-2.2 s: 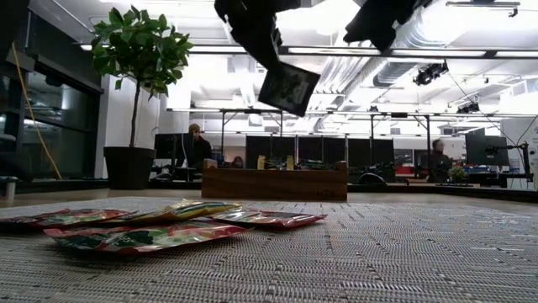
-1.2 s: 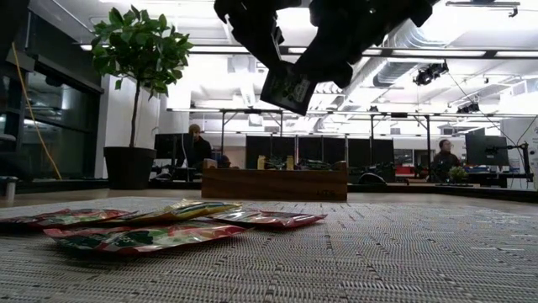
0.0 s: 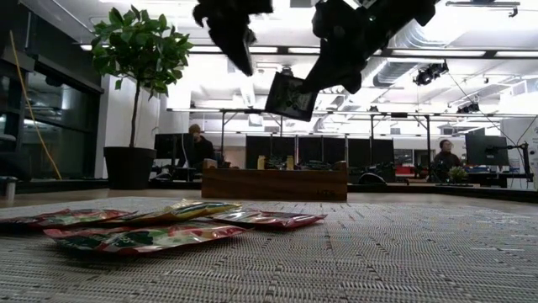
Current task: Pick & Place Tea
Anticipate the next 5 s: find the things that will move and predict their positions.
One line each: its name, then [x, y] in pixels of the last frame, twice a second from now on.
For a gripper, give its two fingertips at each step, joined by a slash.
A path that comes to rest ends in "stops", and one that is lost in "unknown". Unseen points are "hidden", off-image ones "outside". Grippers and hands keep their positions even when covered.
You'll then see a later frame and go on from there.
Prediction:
dark green tea packet: [292, 97] [317, 63] [322, 19] [319, 9] [318, 7] [318, 7] [317, 8] [320, 19] [321, 30] [318, 44] [318, 48]
robot's left gripper: [251, 69]/[251, 69] [272, 60]/[272, 60] [306, 15]/[306, 15] [306, 19]/[308, 3] [316, 25]/[319, 6] [318, 15]/[318, 14] [318, 16]/[318, 16] [317, 25]/[317, 25] [314, 37]/[314, 37] [310, 51]/[310, 51] [309, 55]/[309, 55]
robot's right gripper: [300, 92]/[300, 92] [327, 64]/[327, 64] [331, 21]/[331, 21] [327, 10]/[327, 10] [327, 8]/[327, 8] [327, 11]/[327, 11] [327, 11]/[327, 19] [340, 3]/[339, 20] outside [321, 8]/[318, 21] [328, 33]/[325, 46]

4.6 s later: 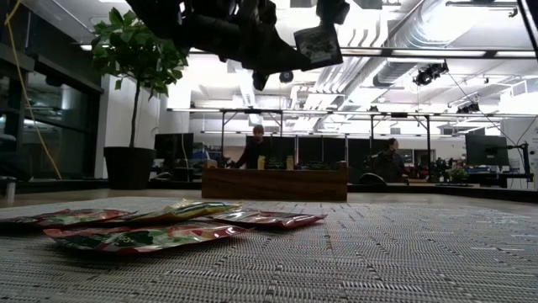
dark green tea packet: [318, 47] [318, 48] [316, 56] [316, 61] [312, 72] [312, 117] [317, 148] [315, 153] [319, 160] [324, 169] [324, 172]
robot's left gripper: [310, 54]/[310, 54] [309, 55]/[309, 55] [307, 61]/[307, 61] [305, 70]/[305, 63] [281, 113]/[283, 104] [250, 106]/[252, 96] [229, 94]/[229, 78] [229, 88]/[229, 71] stops
robot's right gripper: [324, 16]/[321, 29] [326, 40]/[324, 51] [316, 49]/[316, 50] [316, 53]/[316, 53] [314, 62]/[314, 62] [314, 109]/[314, 109] [323, 144]/[323, 144] [319, 145]/[319, 145] [318, 144]/[318, 144] [325, 160]/[325, 160] [326, 161]/[326, 161]

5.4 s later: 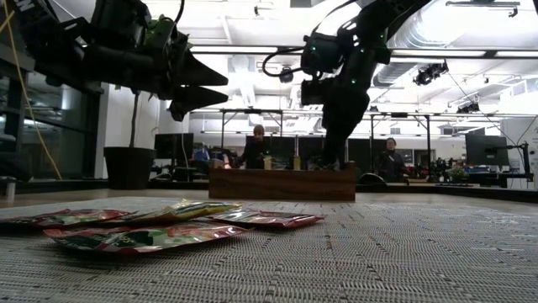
robot's left gripper: [229, 89]/[229, 73] [229, 90]/[229, 73] [229, 91]/[228, 74] [228, 92]/[228, 75] [220, 103]/[215, 83] [197, 106]/[181, 82] [175, 112]/[151, 90] [171, 127]/[156, 120] [172, 113]/[172, 113] [192, 134]/[192, 134] [183, 161]/[183, 161]
robot's right gripper: [325, 159]/[325, 159] [328, 159]/[328, 159] [328, 155]/[325, 159] [316, 115]/[314, 122] [306, 59]/[300, 85] [263, 71]/[265, 91] [251, 69]/[256, 83] [237, 95]/[244, 107] [240, 109]/[246, 117] [251, 124]/[257, 131] [267, 141]/[272, 145]

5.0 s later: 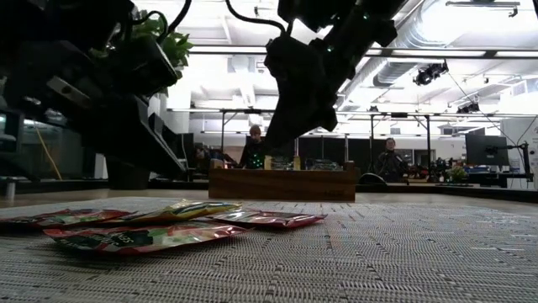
red and green tea packet: [146, 237] [146, 237] [146, 237] [143, 236] [134, 236] [132, 236] [132, 236] [138, 235] [145, 235] [152, 235] [153, 235]
red tea packet: [267, 219] [267, 219] [267, 219] [265, 219] [258, 218] [256, 218] [256, 218] [258, 217] [260, 216] stops
yellow tea packet: [171, 214] [171, 214] [171, 214] [169, 214] [161, 214] [160, 214] [160, 214] [161, 214] stops
robot's left gripper: [183, 161]/[183, 161] [198, 149]/[198, 149] [213, 178]/[213, 178] [192, 200]/[192, 200] [173, 221]/[173, 221] stops
robot's right gripper: [267, 141]/[272, 145] [262, 137]/[266, 142] [260, 138]/[264, 143] [260, 135]/[264, 142] [241, 136]/[247, 151] [222, 161]/[240, 191] [209, 171]/[228, 203] [212, 175]/[230, 207] [212, 183]/[227, 209] [208, 187]/[217, 200] [211, 191]/[212, 193]

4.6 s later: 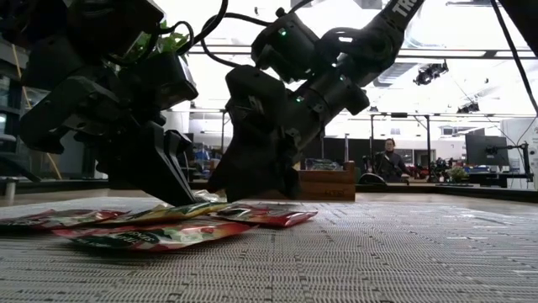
yellow tea packet: [193, 202] [193, 205] [193, 204] [197, 191] [234, 142] [271, 93] [275, 113] [280, 134] [283, 147] [284, 151] [274, 166]
red and green tea packet: [153, 235] [153, 235] [150, 235] [138, 234] stops
red and green tea packet: [59, 220] [59, 220] [57, 220] [47, 219] stops
yellow tea packet: [165, 214] [165, 214] [163, 214] [154, 213] stops
robot's left gripper: [172, 222]/[172, 222] [172, 222]/[172, 222] [171, 209]/[171, 209] [163, 156]/[163, 156] [172, 112]/[172, 112] [174, 94]/[174, 94] [170, 68]/[170, 68] [167, 51]/[167, 51] stops
robot's right gripper: [208, 187]/[216, 198] [211, 192]/[212, 192] [213, 193]/[213, 193] [216, 196]/[216, 196] [217, 145]/[217, 145] [280, 83]/[280, 83] [297, 92]/[297, 93] [296, 122]/[296, 122] [292, 139]/[292, 139] stops

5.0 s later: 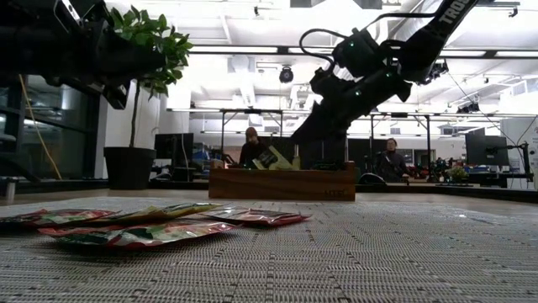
yellow tea packet: [274, 166] [274, 166] [274, 166] [274, 166] [274, 167] [275, 169] [273, 166] [274, 160] [275, 155] [280, 134] [284, 131]
robot's left gripper: [166, 50]/[166, 50] [166, 52]/[166, 52] [165, 56]/[165, 56] [165, 57]/[165, 57] [165, 61]/[165, 61] stops
robot's right gripper: [291, 138]/[293, 142] [278, 117]/[279, 121] [279, 130]/[277, 131] [274, 144]/[271, 145] [274, 156]/[271, 157] [271, 154]/[269, 155] [271, 150]/[271, 150] [273, 143]/[273, 143] [275, 143]/[275, 143] [286, 112]/[286, 112] [287, 115]/[287, 115]

